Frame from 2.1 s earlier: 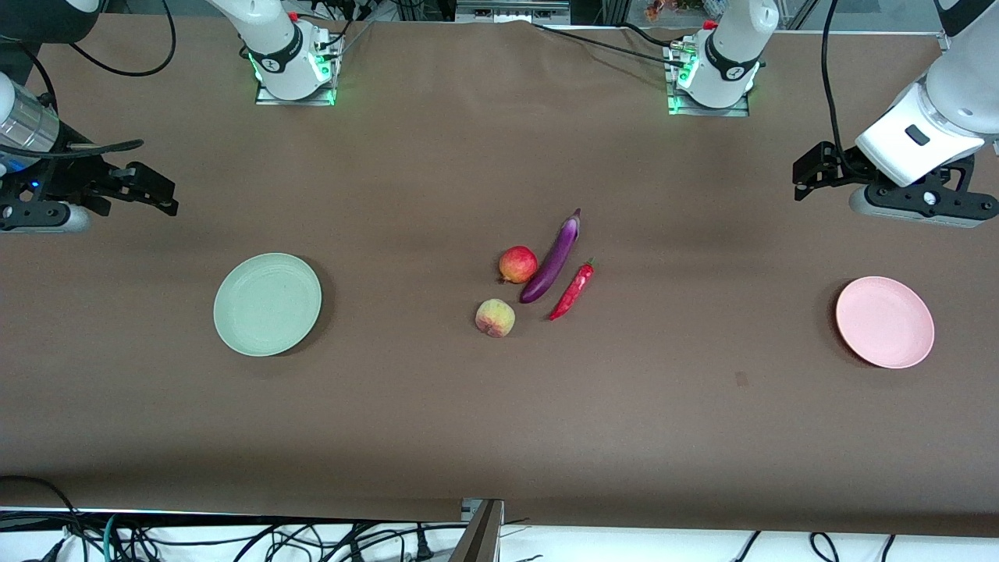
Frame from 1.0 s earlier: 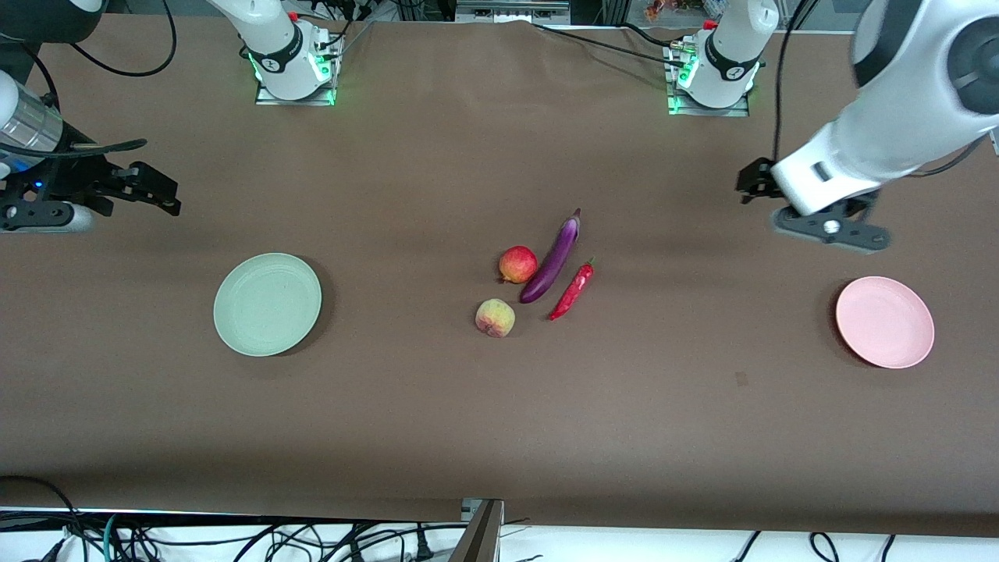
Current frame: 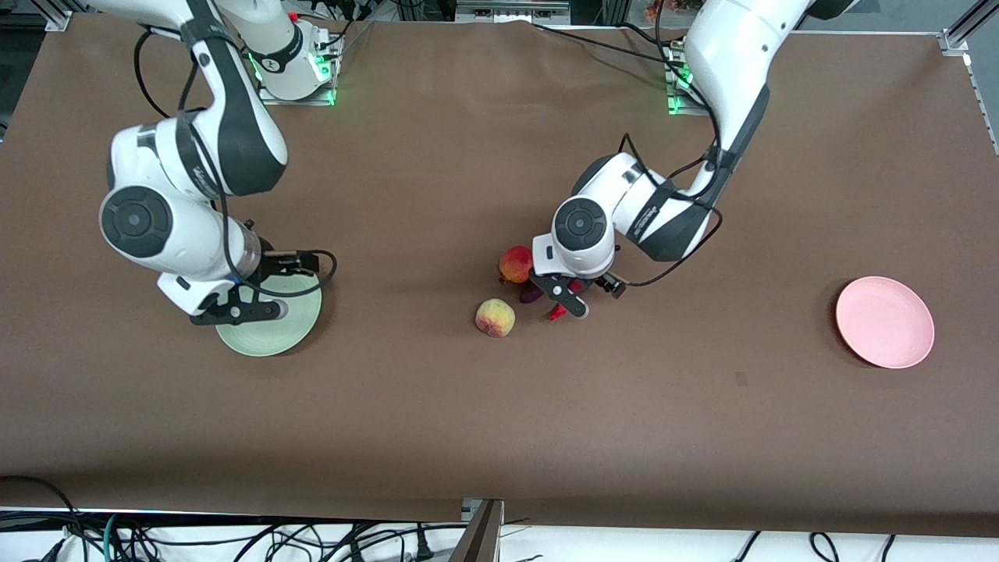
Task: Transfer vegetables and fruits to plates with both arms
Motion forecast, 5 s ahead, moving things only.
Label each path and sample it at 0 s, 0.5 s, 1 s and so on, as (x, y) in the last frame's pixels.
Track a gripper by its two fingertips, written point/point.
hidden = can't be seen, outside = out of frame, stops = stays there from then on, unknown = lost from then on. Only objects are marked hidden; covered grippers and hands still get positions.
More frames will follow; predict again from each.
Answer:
yellow-pink peach: (495, 318) (495, 318) (495, 318) (495, 318) (494, 319) (494, 321) (481, 324) (390, 324) (270, 304) (262, 294) (262, 293)
red chili pepper: (573, 290) (571, 290) (568, 290) hidden hidden hidden (863, 308) stops
robot's left gripper: (575, 259)/(608, 286) (566, 280)/(595, 306) (572, 288)/(586, 300) (641, 285)/(649, 293) (791, 308)/(800, 317) (900, 304)/(911, 312) (882, 297)/(916, 325) (862, 286)/(898, 317) (757, 276)/(794, 299) (624, 272)/(665, 283) (545, 252)/(584, 261)
robot's right gripper: (258, 276)/(308, 272) (319, 286)/(364, 290) (387, 283)/(426, 299) (447, 288)/(480, 310) (475, 297)/(507, 319) (480, 305)/(511, 325) (477, 314)/(505, 330) (366, 315)/(401, 328) (248, 301)/(284, 305) (246, 291)/(280, 295) (235, 299)/(275, 302)

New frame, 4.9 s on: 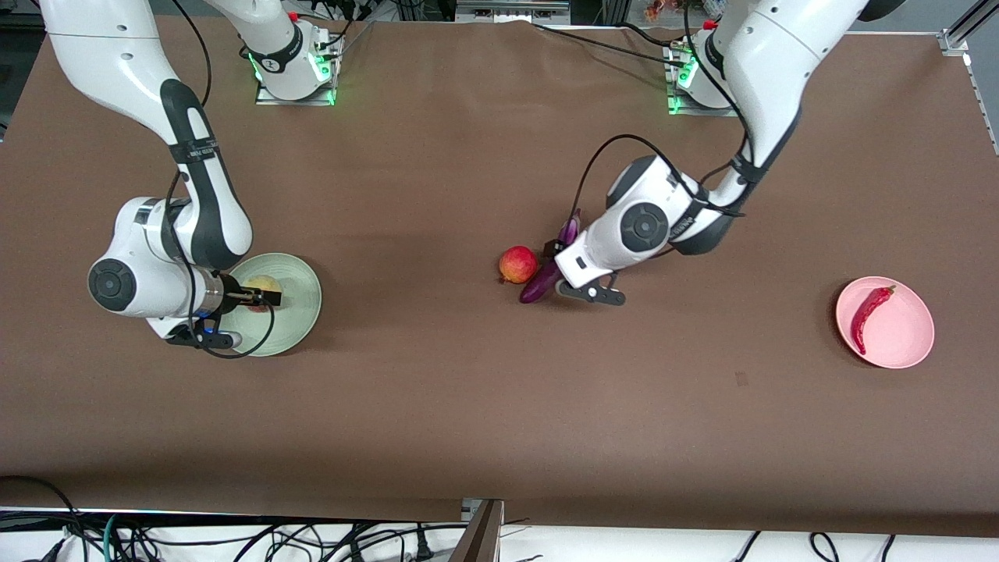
red pomegranate: (518, 264) (518, 264) (518, 264) (518, 264) (518, 264) (518, 264) (518, 265) (486, 272) (371, 283) (307, 291) (295, 296)
purple eggplant: (553, 259) (553, 259) (560, 264) (599, 274) (736, 293) (857, 310) (908, 320) stops
robot's left gripper: (552, 256)/(591, 265) (548, 244)/(584, 259) (556, 250)/(577, 258) (593, 253)/(608, 258) (749, 268)/(764, 278) (891, 286)/(905, 299) (920, 302)/(933, 314) (912, 303)/(944, 331) (915, 303)/(960, 345) (834, 282)/(887, 318) (785, 255)/(850, 279)
robot's right gripper: (237, 297)/(276, 300) (266, 304)/(306, 310) (343, 290)/(383, 305) (398, 287)/(433, 309) (470, 269)/(501, 294) (494, 260)/(521, 287) (505, 257)/(528, 284) (491, 267)/(514, 288) (362, 282)/(395, 295) (285, 293)/(319, 299) (273, 297)/(307, 301)

